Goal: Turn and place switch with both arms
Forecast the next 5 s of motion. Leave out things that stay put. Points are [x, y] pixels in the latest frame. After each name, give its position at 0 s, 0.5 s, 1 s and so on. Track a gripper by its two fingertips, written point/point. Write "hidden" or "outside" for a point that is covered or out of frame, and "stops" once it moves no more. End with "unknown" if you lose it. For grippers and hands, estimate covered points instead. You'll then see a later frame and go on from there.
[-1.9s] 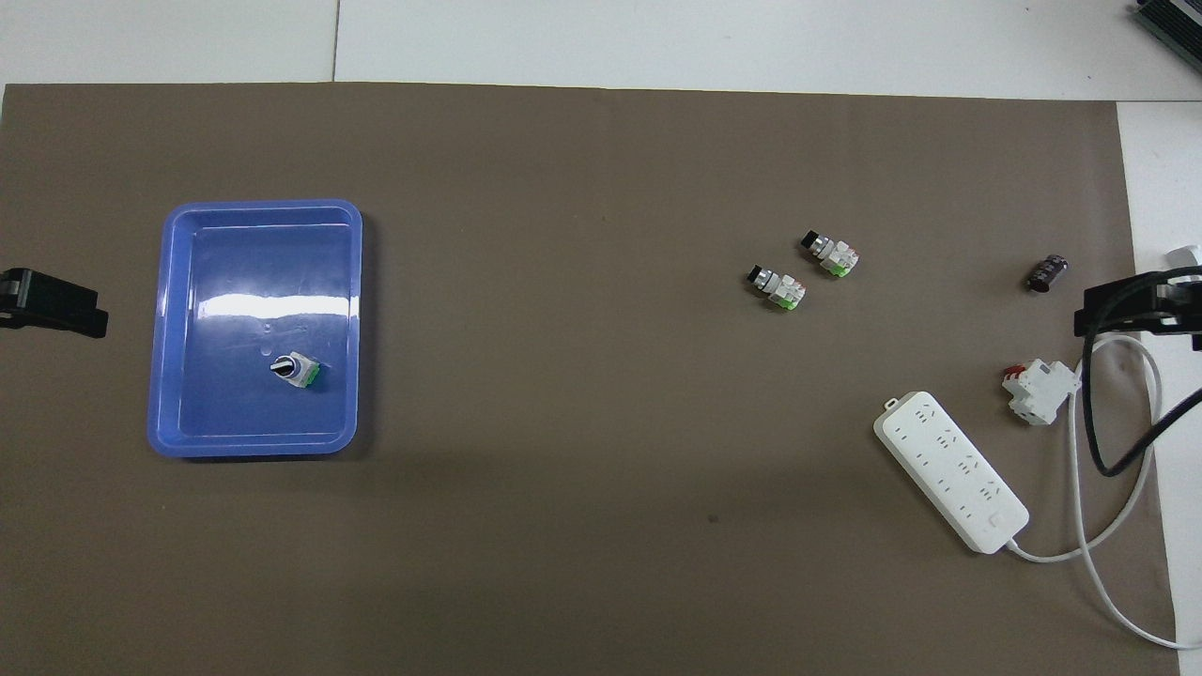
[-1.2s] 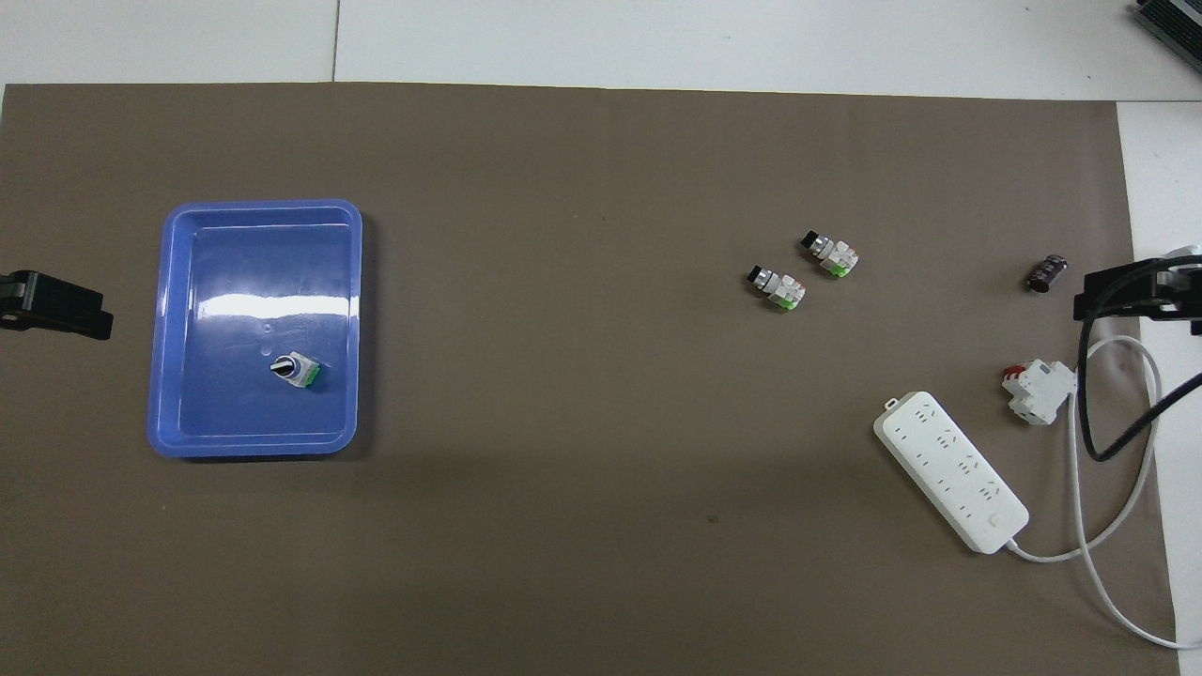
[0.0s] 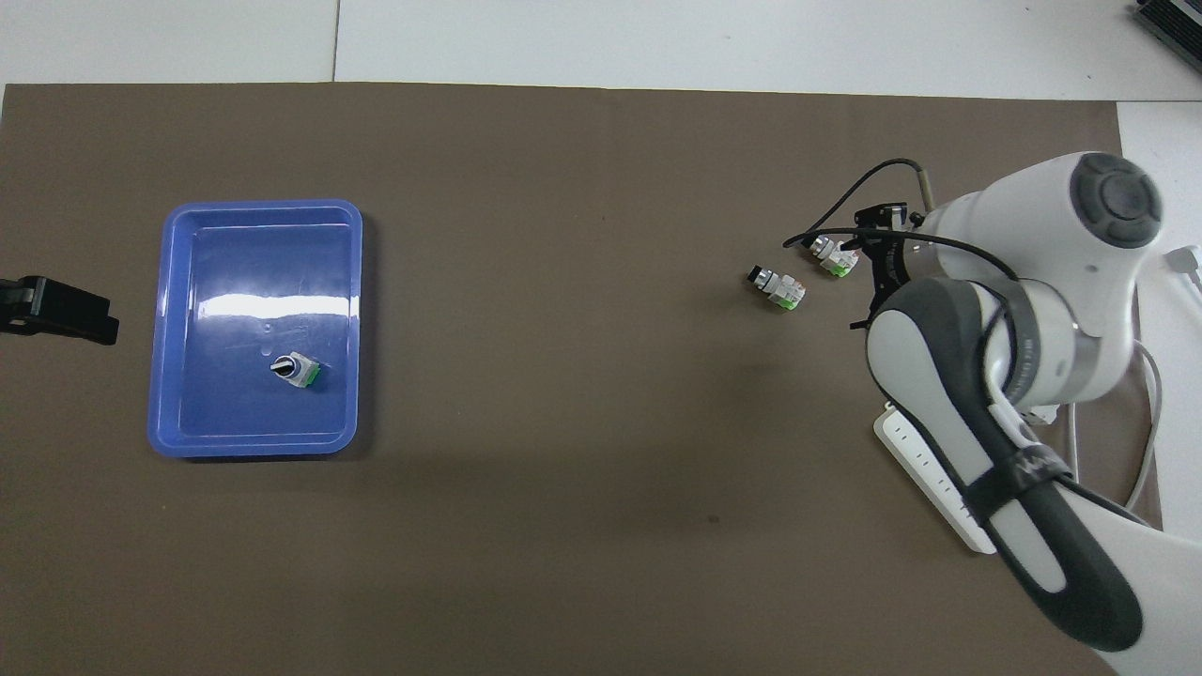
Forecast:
white and green rotary switch with black knob: [776, 287] [776, 287] [776, 287] [756, 296] [696, 312] [573, 339] [467, 373] [428, 400] stops
robot's left gripper: [105, 331]/outside [105, 334]/outside [106, 333]/outside [106, 317]/outside [126, 313]/[25, 307] [233, 320]/[163, 315] [343, 383]/[309, 369] [367, 388]/[344, 371] [371, 409]/[351, 390] [409, 412]/[390, 393] [406, 415]/[389, 396]
robot's right gripper: [852, 321]/[842, 250] [789, 331]/[792, 269] [784, 333]/[786, 281] [775, 320]/[772, 297] [734, 318]/[722, 294] [609, 345]/[593, 320] [476, 396]/[464, 365] [462, 414]/[449, 383] stops

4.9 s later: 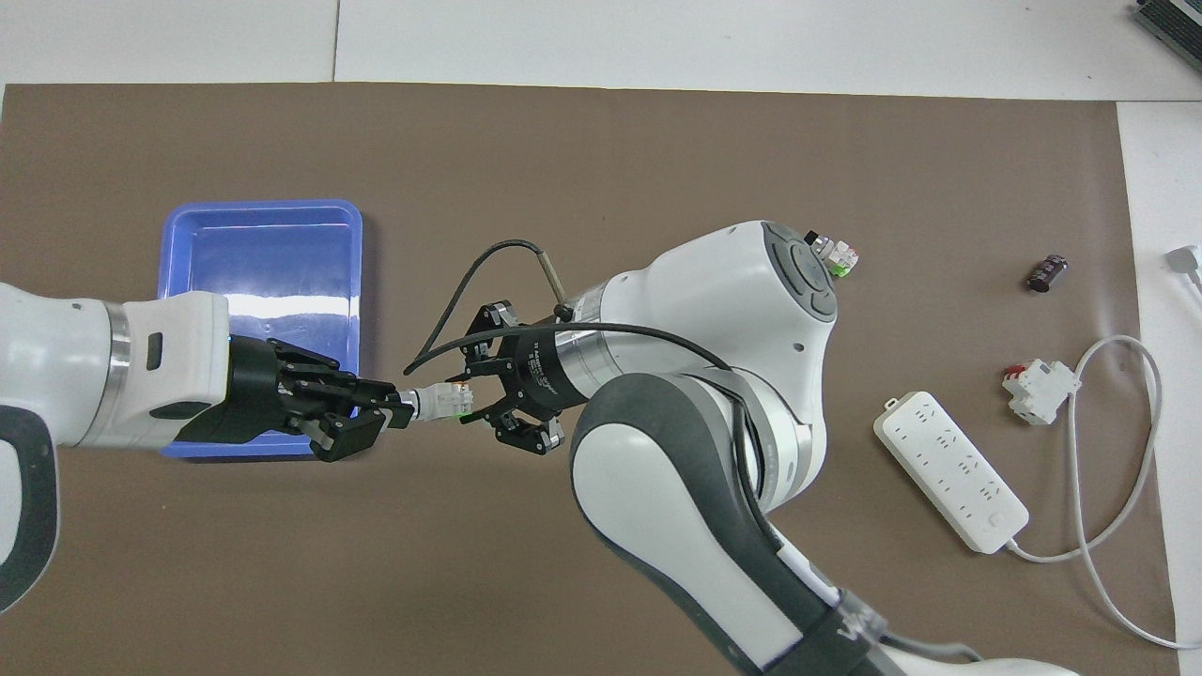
white and green rotary switch with black knob: [430, 402] [430, 402] [430, 400] [439, 387] [447, 378] [454, 372] [452, 371] [447, 372] [447, 377] [449, 390] [452, 394]
robot's left gripper: [407, 414]/[390, 394] [404, 419]/[388, 400] [397, 417]/[384, 400] [395, 419]/[384, 405] [397, 408]/[386, 394] [404, 395]/[393, 381] [413, 384]/[401, 370] [412, 381]/[406, 374] [411, 384]/[407, 378] [416, 404]/[411, 402] [423, 408]/[417, 408]
robot's right gripper: [465, 415]/[453, 385] [465, 415]/[452, 385] [466, 414]/[453, 383] [473, 403]/[461, 372] [483, 390]/[471, 359] [489, 384]/[477, 353] [487, 385]/[474, 354] [481, 383]/[469, 353] [480, 385]/[468, 355] [478, 398]/[465, 368] [480, 400]/[468, 370]

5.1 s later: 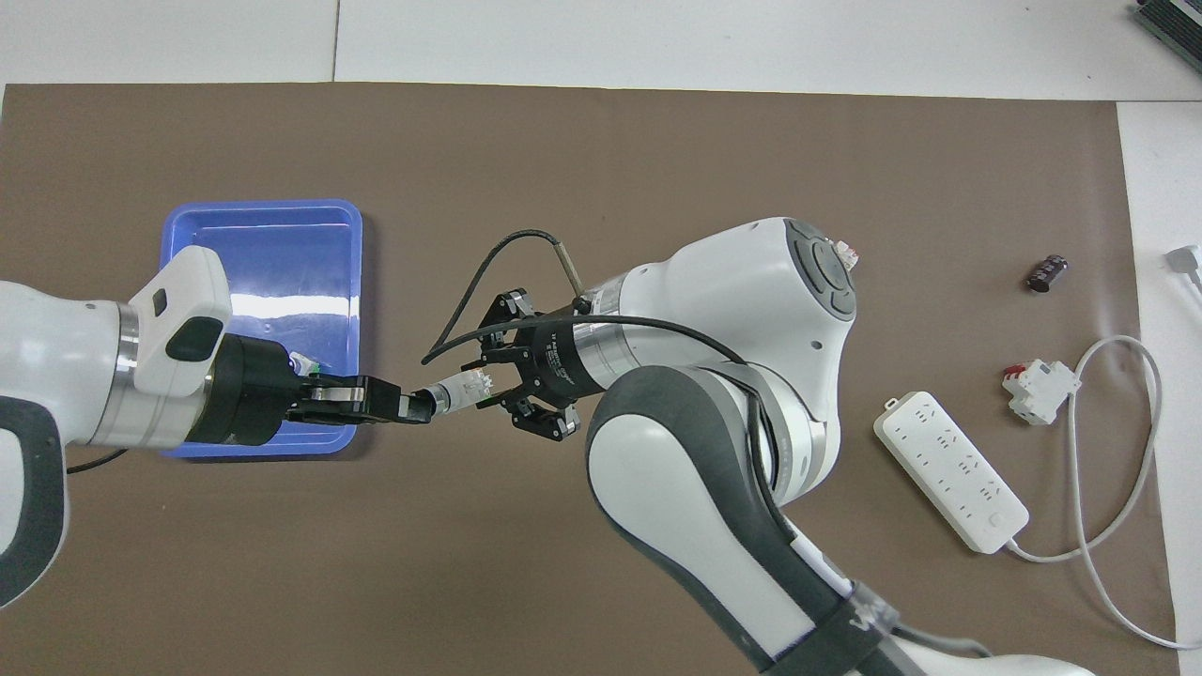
white and green rotary switch with black knob: [453, 394] [456, 396] [459, 397] [464, 391] [468, 385] [468, 385] [468, 385] [460, 381] [423, 362] [341, 317] [286, 286]
robot's left gripper: [426, 409]/[420, 410] [437, 412]/[430, 416] [444, 413]/[438, 419] [452, 401]/[448, 409] [456, 390]/[453, 400] [455, 388]/[453, 398] [454, 388]/[451, 398] [453, 385]/[450, 395] [407, 362]/[405, 372] [332, 313]/[329, 322] [267, 273]/[264, 281]
robot's right gripper: [481, 400]/[468, 370] [483, 401]/[470, 371] [482, 401]/[469, 371] [485, 395]/[472, 365] [487, 391]/[474, 361] [487, 392]/[474, 361] [486, 392]/[474, 361] [485, 408]/[461, 353] [537, 429]/[490, 347] [667, 402]/[600, 336] [840, 313]/[759, 269]

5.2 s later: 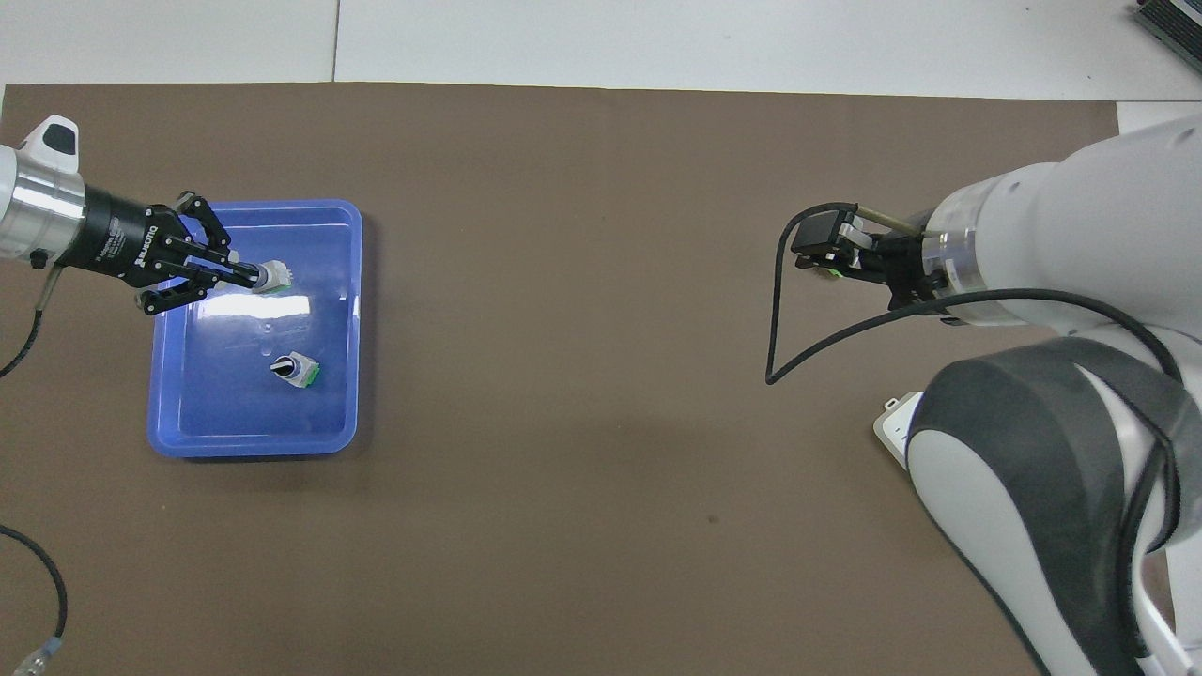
white and green rotary switch with black knob: [269, 276] [260, 315] [270, 343] [260, 352] stops
robot's left gripper: [254, 271]/[251, 279] [232, 307]/[228, 314] [254, 346]/[249, 352] [241, 351]/[236, 357] [244, 353]/[237, 361] [251, 290]/[210, 340] [309, 260]/[248, 304] [314, 271]/[238, 290] [257, 262]/[177, 268] [226, 246]/[134, 251] [185, 238]/[87, 244]
robot's right gripper: [885, 298]/[801, 258] [988, 308]/[888, 283] [1111, 304]/[1005, 299] [1142, 307]/[1036, 307] [1135, 311]/[1029, 310] [1134, 310]/[1028, 309] [1137, 308]/[1031, 300] [1143, 311]/[1037, 298] [1142, 321]/[1036, 307] stops

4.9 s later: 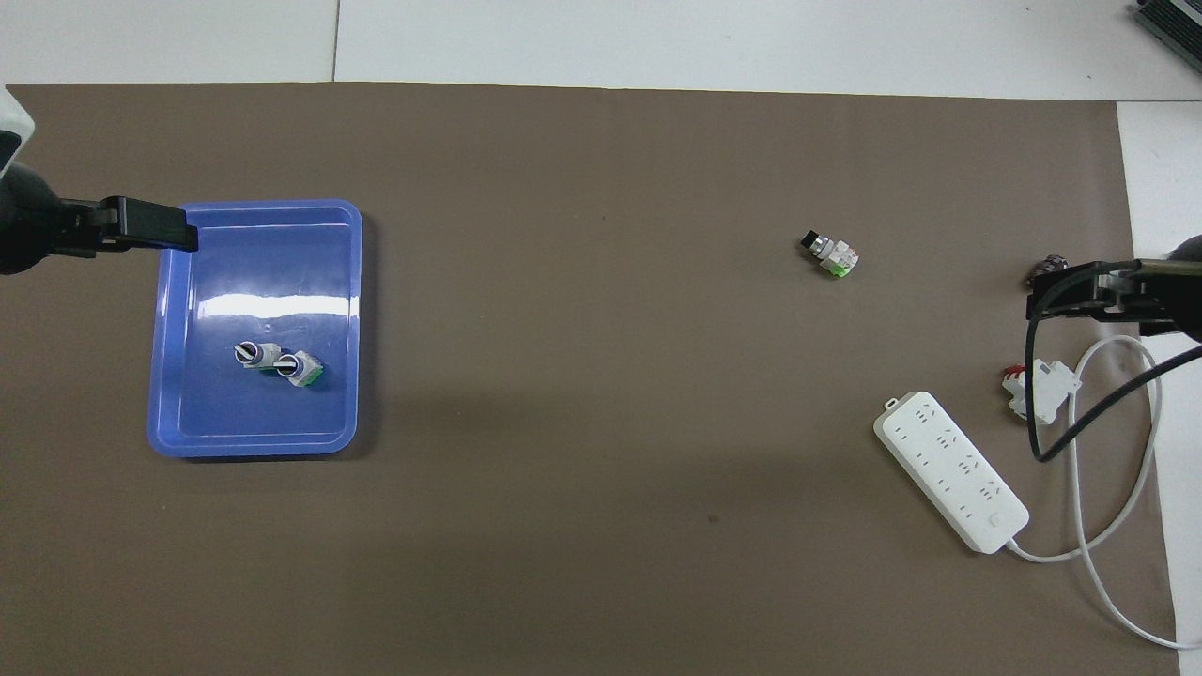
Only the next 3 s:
robot's left gripper: [189, 238]/[92, 244] [145, 267]/[41, 255] [126, 323]/[20, 301] [115, 336]/[8, 315] [120, 344]/[13, 322] [123, 344]/[16, 322] [113, 344]/[5, 323]

